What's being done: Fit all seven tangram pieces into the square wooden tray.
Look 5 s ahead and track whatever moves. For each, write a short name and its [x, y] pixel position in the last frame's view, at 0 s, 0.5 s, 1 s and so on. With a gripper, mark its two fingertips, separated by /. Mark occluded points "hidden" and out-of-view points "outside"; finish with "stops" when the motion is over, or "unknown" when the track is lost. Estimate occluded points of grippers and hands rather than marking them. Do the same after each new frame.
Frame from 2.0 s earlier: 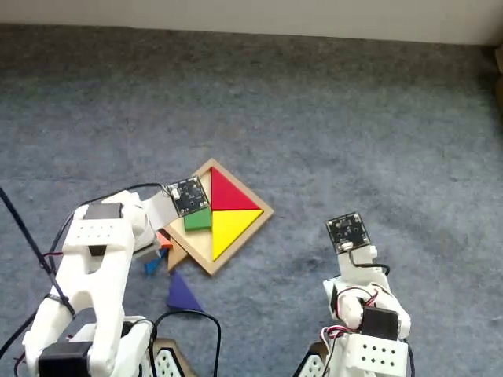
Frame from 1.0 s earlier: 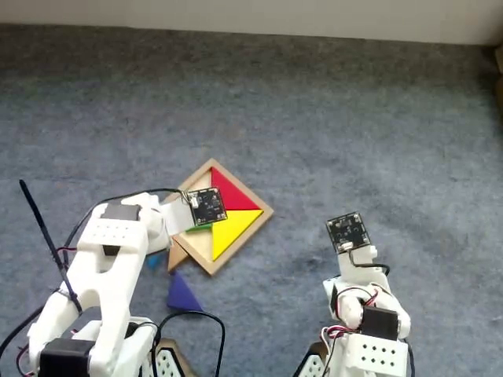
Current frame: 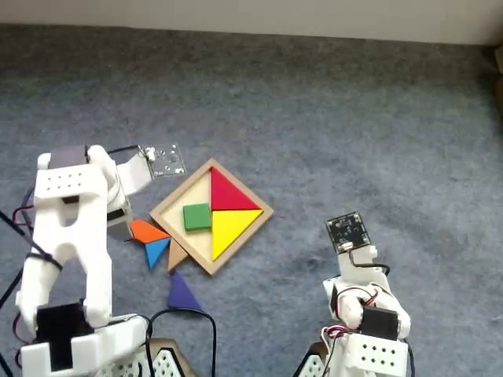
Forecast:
orange parallelogram: [148, 232] [148, 232] [148, 232] [148, 232] [148, 232] [153, 220] [152, 227] [151, 229] [151, 229] [152, 232] [157, 242]
small blue triangle: [156, 251] [156, 251] [156, 251] [156, 251] [156, 251] [156, 251] [156, 251] [156, 251] [156, 251] [156, 253] [155, 262]
left gripper: [128, 240]/[124, 230] [139, 247]/[136, 236] [148, 253]/[146, 242] [147, 251]/[145, 240] [138, 247]/[136, 236] [142, 237]/[140, 228] [136, 242]/[134, 232] [141, 240]/[139, 230] [148, 242]/[145, 232] [145, 251]/[142, 240] [140, 256]/[138, 245]

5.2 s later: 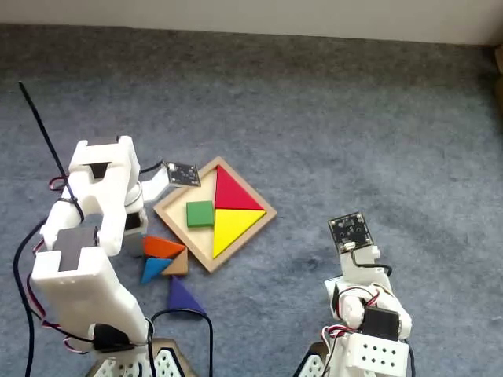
orange parallelogram: [160, 247] [164, 250] [167, 252] [147, 244] [119, 236] [113, 235] [113, 234] [123, 232] [162, 203] [192, 180] [200, 181]
left gripper: [138, 256]/[137, 246] [156, 257]/[153, 246] [177, 259]/[172, 249] [163, 251]/[156, 242] [130, 221]/[120, 213] [123, 231]/[106, 217] [124, 245]/[107, 228] [133, 242]/[117, 226] [171, 211]/[157, 196] [202, 189]/[187, 173] [211, 187]/[196, 172]

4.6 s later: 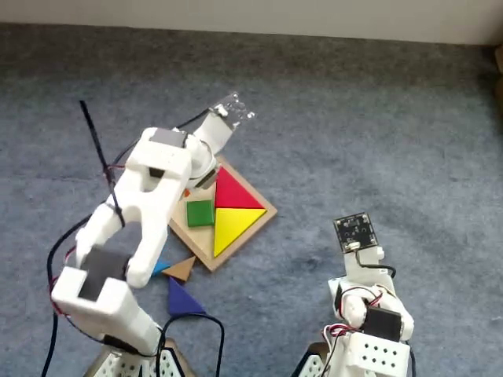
orange parallelogram: [197, 176] [200, 182] [198, 189] [197, 192] [197, 195] stops
purple triangle: [182, 302] [182, 302] [182, 302] [182, 302] [182, 302] [182, 302] [182, 302] [183, 303] [184, 307] [185, 310] [186, 313]
left gripper: [207, 185]/[193, 170] [212, 187]/[196, 173] [211, 182]/[194, 169] [205, 181]/[188, 167] [199, 180]/[181, 166] [193, 200]/[176, 184] [189, 252]/[173, 233] [187, 283]/[171, 263] [189, 282]/[173, 264] [190, 281]/[175, 265] [190, 275]/[178, 260]

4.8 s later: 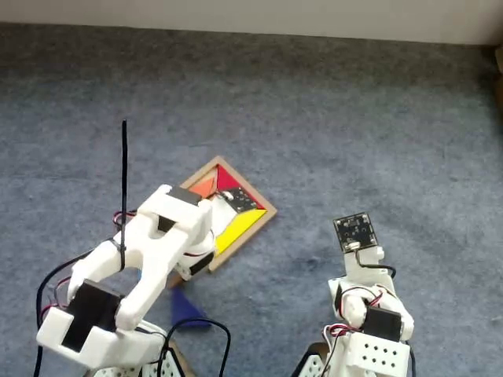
small brown triangle: [180, 274] hidden hidden hidden [204, 243] [205, 241] [208, 237] [208, 236] [208, 237] [207, 239] [208, 242]
left gripper: [190, 281]/[176, 266] [191, 267]/[182, 251] [193, 255]/[190, 239] [202, 253]/[200, 235] [199, 239]/[196, 220] [186, 231]/[180, 215] [193, 237]/[186, 224] [196, 233]/[188, 221] [197, 226]/[189, 215] [202, 236]/[195, 225] [188, 243]/[180, 232]

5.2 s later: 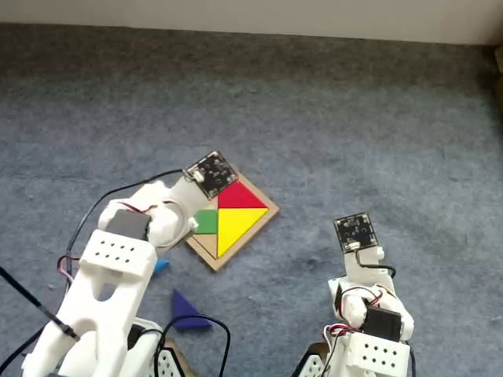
orange parallelogram: [197, 197] [197, 197] [197, 197] [204, 185] stops
small blue triangle: [150, 268] [150, 268] [150, 268] [150, 268] [150, 268] hidden hidden hidden [153, 263] [158, 243] [158, 243]
left gripper: [176, 238]/[167, 228] [165, 238]/[155, 229] [189, 215]/[178, 207] [207, 197]/[196, 189] [204, 180]/[193, 173] [188, 239]/[176, 231] [172, 277]/[158, 266] [162, 282]/[145, 267] [161, 279]/[144, 261] [155, 254]/[141, 240] [157, 250]/[142, 235]

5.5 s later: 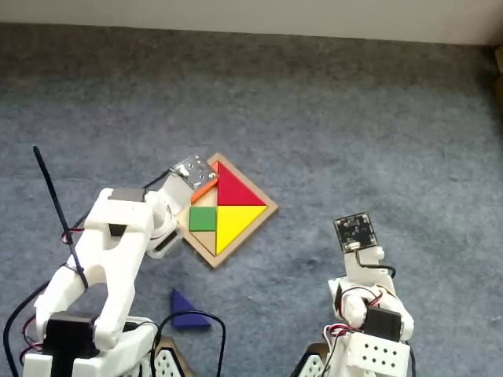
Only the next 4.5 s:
small blue triangle: hidden [156, 245] [155, 246] [154, 246] [153, 247] hidden hidden hidden [212, 224] [210, 223]
left gripper: [171, 253]/[152, 232] [175, 254]/[153, 232] [174, 255]/[152, 234] [172, 257]/[151, 236] [176, 253]/[157, 233] [188, 241]/[173, 223] [202, 233]/[190, 217] [218, 233]/[209, 215] [224, 216]/[211, 199] [212, 226]/[203, 208]

